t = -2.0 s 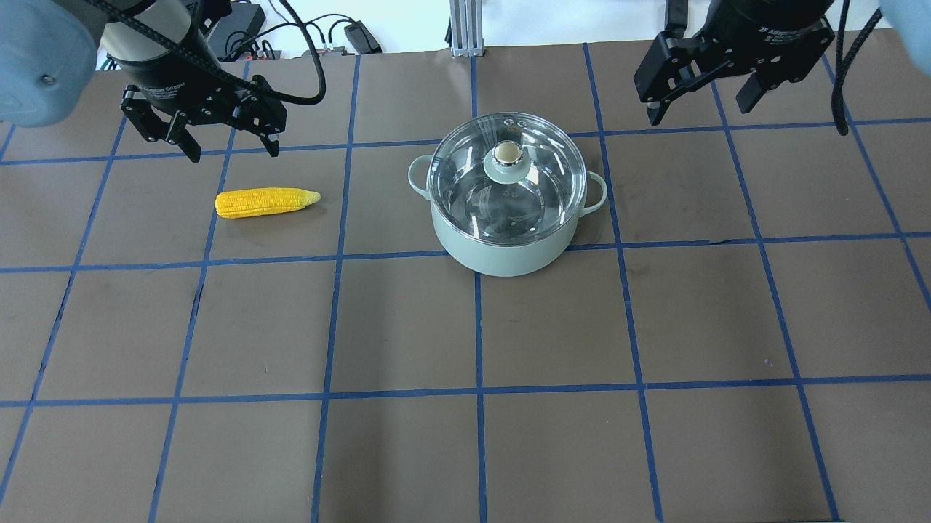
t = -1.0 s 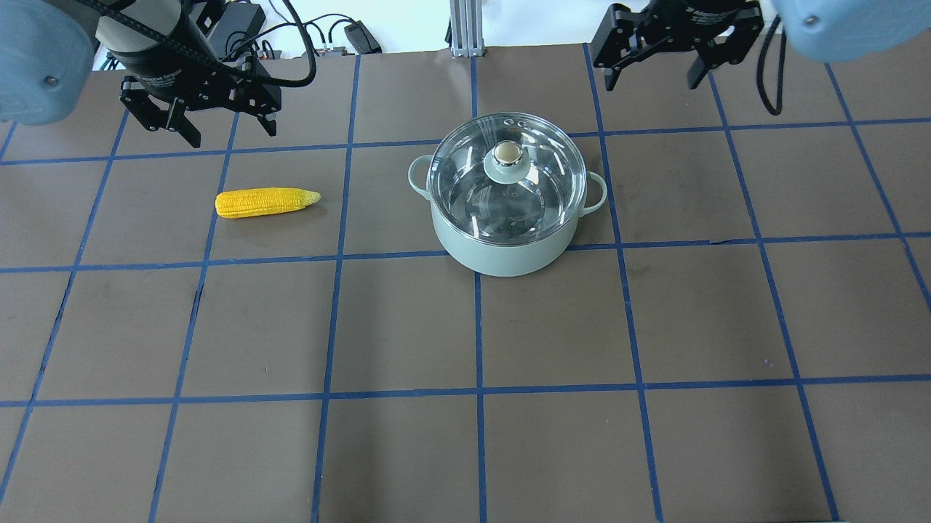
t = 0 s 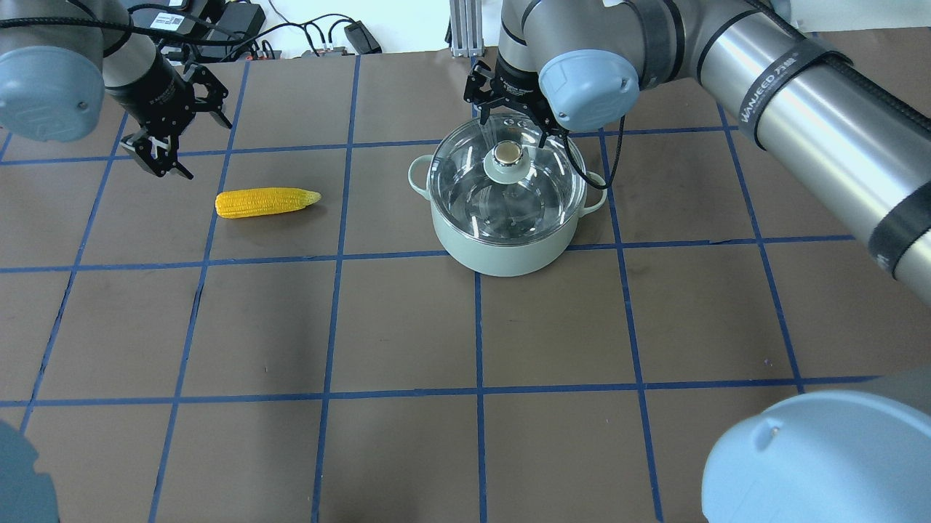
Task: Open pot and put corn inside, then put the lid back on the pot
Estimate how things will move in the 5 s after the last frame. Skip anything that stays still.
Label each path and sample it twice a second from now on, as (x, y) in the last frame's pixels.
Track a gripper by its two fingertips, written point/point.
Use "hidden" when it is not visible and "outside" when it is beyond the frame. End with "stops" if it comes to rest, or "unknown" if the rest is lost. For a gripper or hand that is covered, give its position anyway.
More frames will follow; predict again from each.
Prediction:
yellow corn cob: (266, 202) (266, 202) (266, 202) (266, 202) (266, 202) (266, 202) (265, 196) (258, 163) (326, 135) (423, 142) (501, 165)
glass pot lid: (508, 177) (508, 177) (508, 177) (509, 175) (511, 173) (586, 152) (771, 119) (842, 126) (871, 132) stops
robot's left gripper: (191, 178)/(226, 133) (227, 204)/(250, 161) (241, 200)/(255, 158) (248, 201)/(258, 160) (253, 210)/(263, 170) (258, 217)/(268, 178) (263, 208)/(268, 189) (247, 179)/(251, 163) (318, 141)/(321, 124) (439, 149)/(441, 129) (494, 175)/(497, 155)
robot's right gripper: (485, 123)/(537, 145) (480, 134)/(530, 155) (484, 151)/(523, 168) (488, 159)/(517, 172) (493, 151)/(523, 163) (570, 122)/(606, 130) (760, 95)/(804, 94) (840, 107)/(884, 101) (855, 115)/(898, 107) stops

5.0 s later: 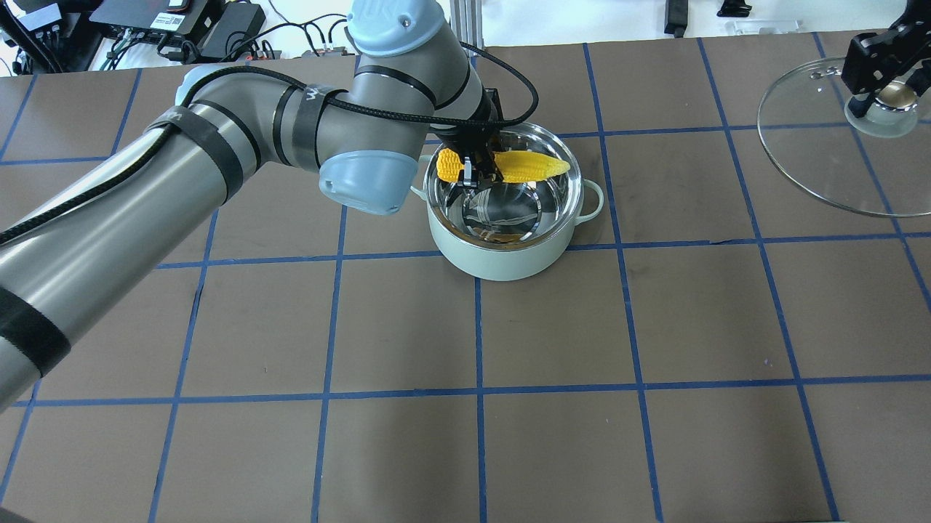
yellow corn cob: (502, 166) (511, 183) (510, 195) (505, 199) stops
glass pot lid: (871, 135) (871, 135) (867, 132) (843, 122) (776, 118) (645, 128) (551, 149) (511, 171) (502, 174) stops
robot's left gripper: (494, 175)/(498, 156) (507, 193)/(510, 175) (504, 203)/(511, 174) (500, 195)/(514, 142) (470, 170)/(503, 120) (346, 127)/(395, 93) (243, 120)/(305, 101) (173, 131)/(248, 128) (181, 140)/(255, 138) (203, 151)/(275, 145) (213, 160)/(283, 153)
robot's right gripper: (854, 118)/(896, 111) (853, 118)/(896, 111) (850, 113)/(893, 108) (830, 103)/(874, 99) (742, 95)/(784, 96) (621, 105)/(658, 109) (534, 127)/(568, 133) (495, 146)/(527, 154) (487, 149)/(518, 157) stops

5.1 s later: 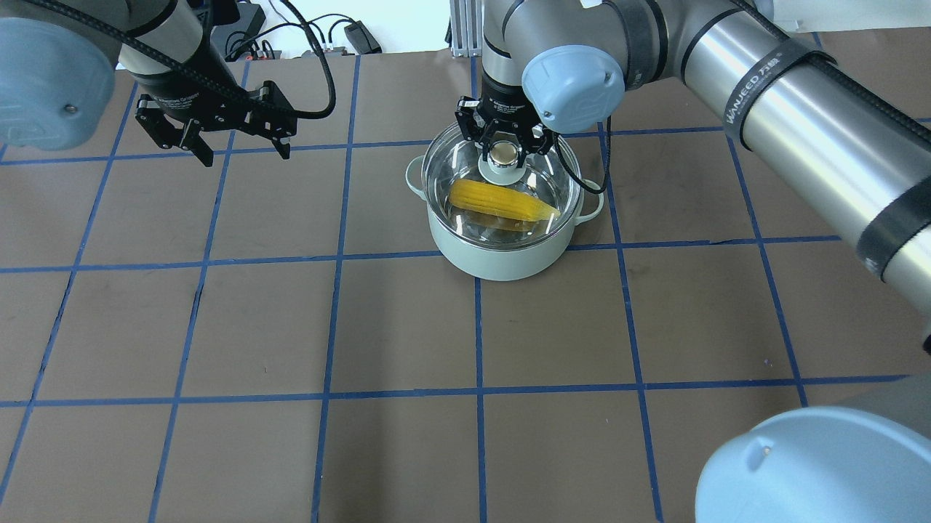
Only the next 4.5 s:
robot's right gripper: (487, 157)/(518, 164) (489, 161)/(520, 167) (488, 163)/(519, 170) (484, 157)/(519, 165) (493, 128)/(539, 139) (603, 88)/(668, 93) (649, 104)/(731, 104) (642, 117)/(723, 117) stops

